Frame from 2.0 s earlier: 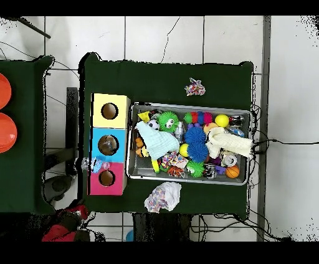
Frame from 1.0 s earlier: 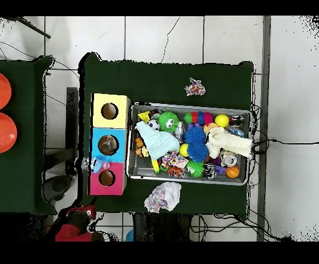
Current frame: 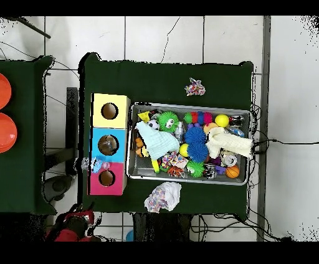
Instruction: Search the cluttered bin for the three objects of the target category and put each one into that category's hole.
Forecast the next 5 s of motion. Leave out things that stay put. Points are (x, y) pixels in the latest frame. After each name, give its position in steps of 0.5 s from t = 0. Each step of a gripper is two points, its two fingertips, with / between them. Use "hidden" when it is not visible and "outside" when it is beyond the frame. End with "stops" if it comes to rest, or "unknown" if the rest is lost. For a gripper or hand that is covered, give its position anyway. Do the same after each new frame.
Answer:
gripper: (85, 203)/(94, 201) (78, 207)/(87, 205) (77, 211)/(86, 209) (81, 211)/(85, 210) (84, 211)/(84, 211) (85, 212)/(85, 212) (85, 213)/(85, 213) (83, 210)/(83, 210) (84, 208)/(84, 208) stops

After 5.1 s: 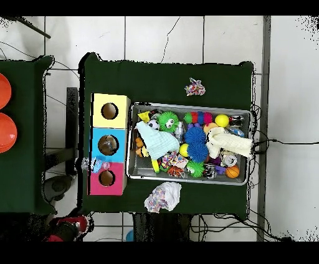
gripper: (86, 207)/(86, 207) (80, 205)/(80, 205) (78, 202)/(78, 202) (80, 201)/(80, 201) (82, 200)/(82, 200) (80, 197)/(80, 197) (78, 194)/(78, 194) (77, 192)/(77, 192) (76, 190)/(76, 190) (78, 186)/(78, 186) (83, 181)/(83, 181)

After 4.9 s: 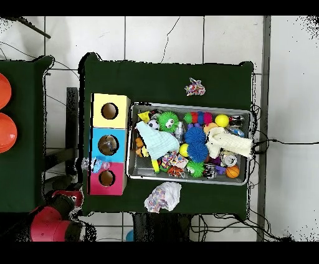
gripper: (83, 182)/(83, 182) (84, 180)/(84, 180) (84, 182)/(84, 182) (84, 182)/(84, 182) (83, 180)/(83, 180) (84, 177)/(84, 177) (88, 174)/(88, 174) (88, 172)/(88, 172) (86, 172)/(86, 172) stops

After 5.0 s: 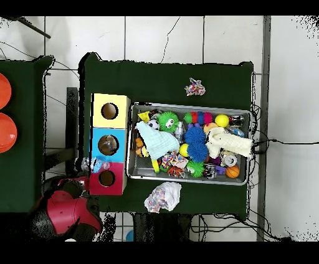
gripper: (85, 171)/(85, 171) (89, 172)/(89, 172) (89, 173)/(89, 173) (88, 172)/(88, 172) (87, 171)/(87, 171) (90, 169)/(90, 169) (96, 168)/(96, 168) (97, 168)/(97, 168) (97, 168)/(97, 168) (92, 169)/(92, 169) (87, 170)/(87, 170)

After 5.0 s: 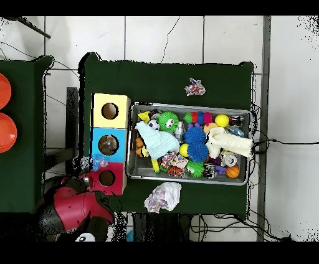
gripper: (87, 169)/(87, 169) (87, 169)/(87, 169) (88, 164)/(88, 164) (89, 157)/(89, 157) (87, 156)/(87, 156) (85, 157)/(85, 157) (85, 157)/(85, 157) (83, 159)/(83, 159) (80, 163)/(80, 163) (85, 172)/(85, 172) (85, 178)/(85, 178)

